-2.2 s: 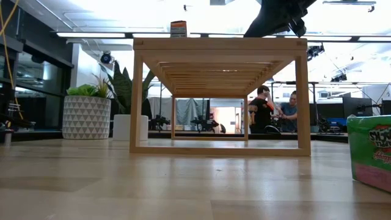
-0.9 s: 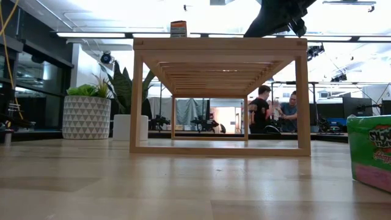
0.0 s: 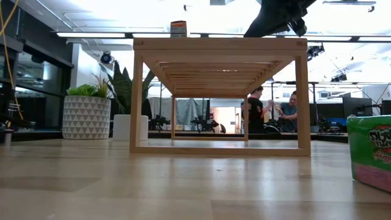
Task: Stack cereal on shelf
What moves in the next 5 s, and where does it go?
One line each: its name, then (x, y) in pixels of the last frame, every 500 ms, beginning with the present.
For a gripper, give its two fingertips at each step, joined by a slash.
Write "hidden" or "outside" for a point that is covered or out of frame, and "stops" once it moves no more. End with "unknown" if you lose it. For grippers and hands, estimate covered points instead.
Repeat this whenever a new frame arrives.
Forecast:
orange Mini-Wheats cereal box: hidden hidden hidden hidden (218, 6) (220, 18) (213, 28) (208, 35) (208, 36) stops
robot's left gripper: outside outside outside outside outside outside (202, 22)/(205, 19) (204, 21)/(207, 17) (209, 17)/(214, 13) outside outside

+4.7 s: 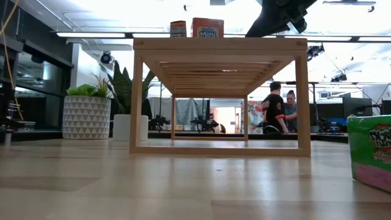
robot's right gripper: (247, 39)/(247, 39) (247, 39)/(247, 39) (227, 39)/(227, 39) (216, 44)/(216, 44) (218, 55)/(218, 55) (217, 54)/(217, 54) (213, 48)/(213, 48) (209, 52)/(209, 52) (227, 62)/(227, 62) (251, 39)/(251, 39) (265, 17)/(265, 17)

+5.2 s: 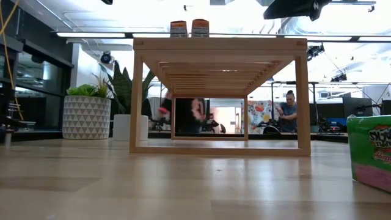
green Apple Jacks cereal box: hidden hidden hidden hidden hidden hidden hidden (0, 46) hidden (186, 0) (176, 12)
robot's left gripper: outside (103, 13)/outside (7, 31)/outside outside (5, 78)/outside (3, 93)/outside outside outside outside outside (171, 31)/(175, 25)

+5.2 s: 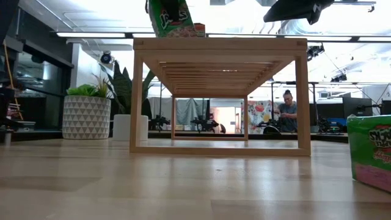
green Apple Jacks cereal box: (172, 17) (177, 16) (188, 23) (188, 23) (188, 23) (188, 23) (188, 23) (186, 24) (183, 24) (179, 23) (177, 23)
robot's left gripper: (171, 30)/(175, 24) (178, 29)/(180, 22) (183, 28)/(186, 19) outside outside (140, 20)/(140, 20) (140, 20)/(140, 20) (140, 21)/(140, 21) (140, 17)/(140, 17) (139, 18)/(139, 18) (143, 21)/(143, 21)
robot's right gripper: (264, 19)/(264, 19) (264, 19)/(264, 19) (264, 19)/(264, 19) (264, 19)/(264, 19) (256, 20)/(256, 20) (213, 32)/(213, 32) (202, 39)/(202, 39) (204, 46)/(204, 46) (201, 41)/(201, 41) (194, 43)/(194, 43) (194, 48)/(194, 48)

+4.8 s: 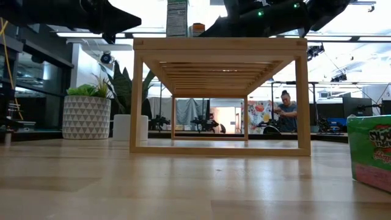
green and pink Apple Jacks box: (378, 153) (378, 153) (378, 153) (378, 153) (378, 153) (378, 153) (378, 153) (378, 153) (378, 153) (380, 151) (389, 146)
robot's left gripper: (141, 22)/(141, 22) (146, 24)/(146, 24) (149, 28)/(149, 28) (149, 28)/(149, 28) (156, 29)/(156, 29) (154, 26)/(154, 26) (141, 20)/(141, 20) (137, 10)/(137, 10) stops
robot's right gripper: (193, 44)/(193, 44) (194, 46)/(194, 46) (189, 45)/(189, 45) (187, 48)/(187, 48) (187, 46)/(187, 46) (209, 48)/(209, 48) outside outside outside outside outside

